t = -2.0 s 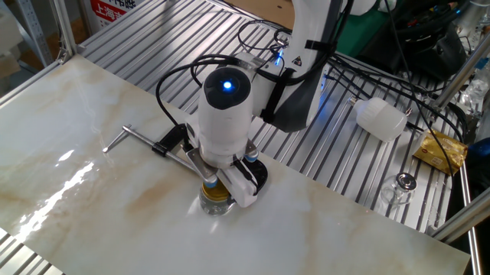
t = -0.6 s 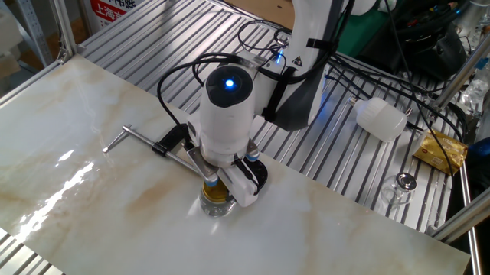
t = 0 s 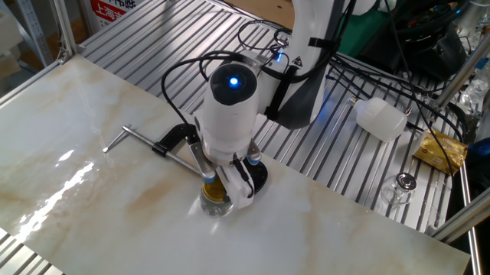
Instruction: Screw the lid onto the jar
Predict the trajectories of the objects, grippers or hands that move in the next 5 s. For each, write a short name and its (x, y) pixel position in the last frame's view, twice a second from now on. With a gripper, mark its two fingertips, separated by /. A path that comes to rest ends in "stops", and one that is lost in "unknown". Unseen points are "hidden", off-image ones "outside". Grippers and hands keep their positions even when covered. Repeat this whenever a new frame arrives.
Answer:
gripper: (215, 176)/(227, 198) (217, 175)/(225, 198) (220, 174)/(222, 199) (223, 175)/(219, 199) (225, 176)/(217, 198) (228, 178)/(214, 198) (229, 180)/(212, 197) stops

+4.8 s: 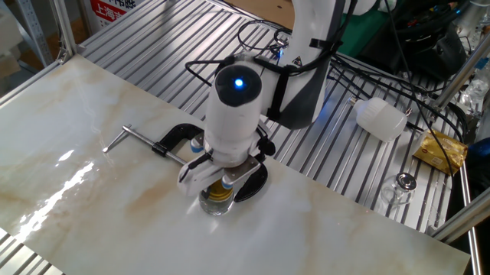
gripper: (230, 181)/(208, 195) (230, 182)/(208, 196) (230, 182)/(208, 195) (230, 182)/(208, 195) (230, 182)/(208, 195) (230, 182)/(208, 195) (230, 182)/(208, 195) (234, 180)/(205, 198) (235, 173)/(209, 197) (233, 171)/(213, 199) (231, 169)/(217, 200)

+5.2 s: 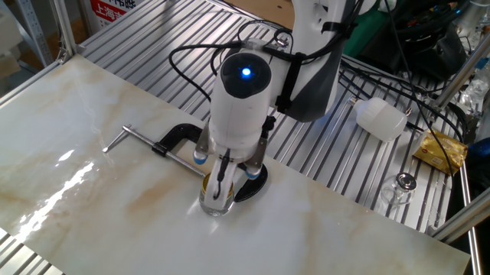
gripper: (230, 169)/(218, 201) (227, 168)/(223, 202) (222, 167)/(227, 202) (216, 169)/(228, 202) (214, 169)/(229, 202) (209, 173)/(229, 203) (204, 178)/(230, 203) (200, 182)/(230, 202) (197, 186)/(231, 198) (200, 184)/(233, 196) (204, 180)/(237, 195)

